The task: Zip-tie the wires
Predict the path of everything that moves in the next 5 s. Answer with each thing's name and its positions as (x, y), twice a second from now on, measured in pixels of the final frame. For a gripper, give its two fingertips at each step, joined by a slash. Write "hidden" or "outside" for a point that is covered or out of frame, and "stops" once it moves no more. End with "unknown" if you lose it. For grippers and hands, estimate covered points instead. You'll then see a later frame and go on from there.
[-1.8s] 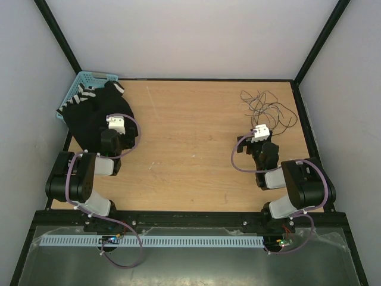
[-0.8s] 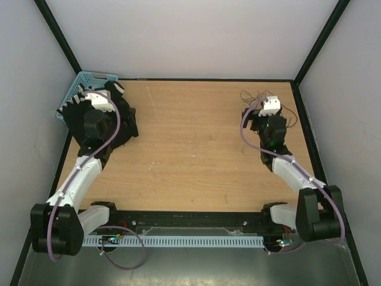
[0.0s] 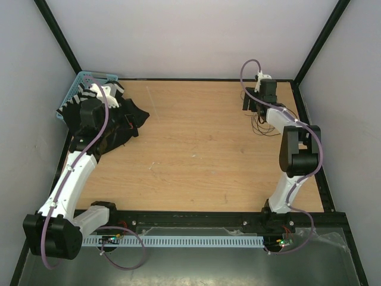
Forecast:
dark brown wire: (263, 106) (263, 106) (263, 107) (262, 104) (268, 68) (253, 74) (231, 106) (220, 130) (220, 132) (221, 127) (227, 132)
robot's left gripper: (130, 115)/(148, 113) (131, 116)/(149, 114) (132, 117)/(149, 115) (133, 118)/(150, 115) (144, 106)/(160, 107) (153, 105)/(168, 108) (163, 107)/(175, 113) (189, 123)/(199, 130) (205, 130)/(209, 133) (203, 130)/(203, 130) (207, 136)/(208, 136)
robot's right gripper: (245, 105)/(259, 105) (244, 99)/(254, 98) (245, 103)/(251, 103) (251, 98)/(251, 98) (263, 45)/(263, 45) (260, 36)/(260, 36) (230, 93)/(230, 93) (225, 115)/(225, 115) (226, 117)/(226, 117) (230, 109)/(230, 109) (245, 116)/(245, 116)

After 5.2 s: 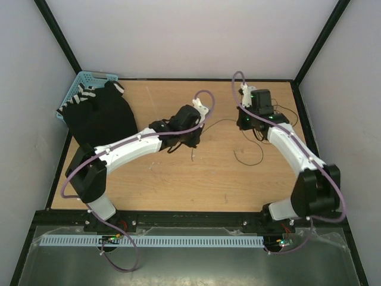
dark brown wire: (231, 139) (207, 140) (202, 141) (193, 145) (187, 150) (185, 149) (188, 149) (194, 148) (195, 150) (192, 148) (187, 148)
robot's left gripper: (198, 140)/(198, 140) (172, 144)/(172, 144) (171, 145)/(171, 145) (157, 144)/(157, 144) (143, 148)/(143, 148) (136, 148)/(137, 148) (131, 148)/(132, 148) (143, 153)/(143, 153) (146, 158)/(146, 158) (145, 156)/(147, 156) (139, 156)/(149, 156)
robot's right gripper: (238, 123)/(238, 123) (229, 132)/(241, 129) (225, 157)/(234, 155) (228, 156)/(231, 155) (229, 154)/(232, 153) (229, 152)/(231, 151) (229, 152)/(231, 151) (244, 146)/(244, 146) (248, 144)/(248, 144) (238, 147)/(247, 146) (236, 137)/(249, 135)

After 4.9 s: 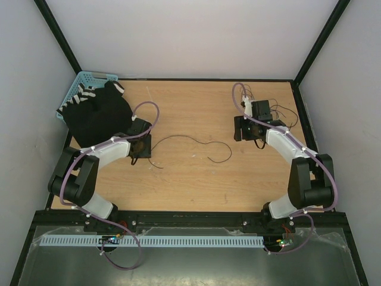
black wire: (276, 123) (276, 123) (276, 123) (276, 123) (275, 117) (272, 88) (268, 66) (262, 70) (258, 80) (256, 86) (257, 89)
thin purple wire: (260, 107) (260, 107) (260, 107) (260, 107) (260, 108) (253, 113) (237, 126) (234, 132) (232, 136) stops
robot's left gripper: (140, 156)/(148, 156) (131, 149)/(151, 146) (133, 139)/(152, 136) (134, 140)/(153, 137) (139, 128)/(158, 126) (149, 110)/(166, 111) (154, 102)/(170, 105) (182, 116)/(195, 122) (184, 140)/(198, 145) (189, 141)/(204, 144) (192, 131)/(206, 135)
robot's right gripper: (235, 138)/(248, 136) (250, 119)/(262, 120) (254, 118)/(262, 118) (258, 121)/(259, 121) (266, 103)/(266, 103) (267, 53)/(267, 53) (270, 34)/(270, 34) (265, 43)/(265, 43) (266, 54)/(266, 54) (264, 62)/(264, 62) (266, 67)/(266, 67)

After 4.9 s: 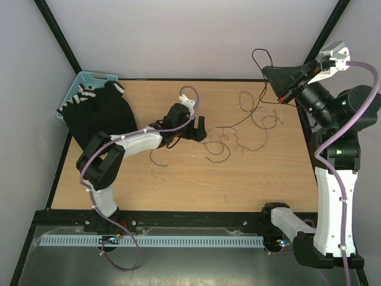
black wire: (257, 89) (258, 90) (259, 93) (258, 97) (249, 108) (245, 118) (250, 118) (254, 116) (260, 116) (234, 118) (220, 121)
thin purple wire: (232, 139) (232, 139) (232, 139) (229, 139) (214, 138) (205, 142) (205, 146) stops
robot's left gripper: (191, 131)/(206, 135) (197, 134)/(209, 138) (205, 137)/(209, 138) (209, 133)/(209, 133) (166, 124)/(167, 124) (132, 141)/(132, 141) (141, 156)/(141, 156) (146, 160)/(146, 160) (145, 158)/(147, 157) (144, 158)/(144, 158) (130, 160)/(146, 152)
robot's right gripper: (266, 66)/(266, 66) (266, 68)/(266, 68) (266, 71)/(266, 71) (268, 77)/(268, 77) (263, 88)/(263, 88) (250, 105)/(250, 105) (260, 102)/(260, 102) (256, 96)/(256, 96) (269, 94)/(269, 94) (223, 102)/(223, 102) (214, 108)/(214, 108)

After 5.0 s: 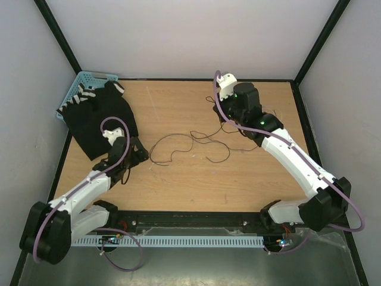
black wire: (219, 122) (231, 121) (239, 122) (239, 124) (239, 124) (237, 125) (235, 126) (234, 126) (233, 127) (232, 127) (228, 131)
robot's left gripper: (130, 160)/(146, 152) (164, 124)/(181, 128) (205, 124)/(218, 131) (221, 129)/(232, 136) (224, 137)/(234, 143) (233, 139)/(235, 140) (237, 133)/(238, 133) (204, 125)/(213, 125) (207, 126)/(214, 130) (221, 130)/(228, 136) (225, 132)/(225, 132)
robot's right gripper: (215, 108)/(215, 108) (231, 103)/(231, 103) (238, 107)/(238, 107) (235, 108)/(235, 108) (233, 109)/(233, 109) (233, 110)/(233, 110) (232, 112)/(232, 112) (233, 113)/(233, 113) (230, 114)/(230, 114) (225, 113)/(225, 113) (225, 111)/(232, 111)

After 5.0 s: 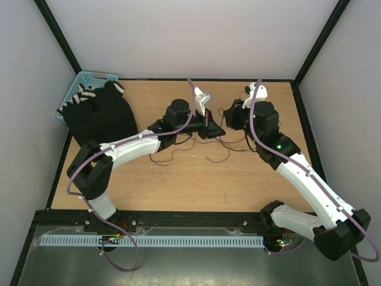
black wire: (227, 132) (216, 126) (217, 126) (218, 126) (218, 126) (216, 125) (213, 125) (211, 124) (210, 121) (203, 135) (198, 144)
robot's left gripper: (224, 131)/(224, 131) (210, 126)/(211, 126) (210, 127)/(210, 127) (210, 127)/(210, 127) (196, 127)/(196, 127) (192, 132)/(193, 132) (191, 134)/(191, 134) (191, 134)/(192, 134) (199, 124)/(199, 124) (164, 138)/(164, 138) (152, 154)/(152, 154)
robot's right gripper: (225, 111)/(233, 111) (239, 126)/(251, 128) (223, 135)/(234, 136) (221, 131)/(226, 131) (230, 121)/(230, 121) (234, 119)/(234, 119) (241, 113)/(241, 113) (247, 105)/(247, 105) (254, 109)/(254, 109) (245, 125)/(245, 125) (237, 138)/(237, 138)

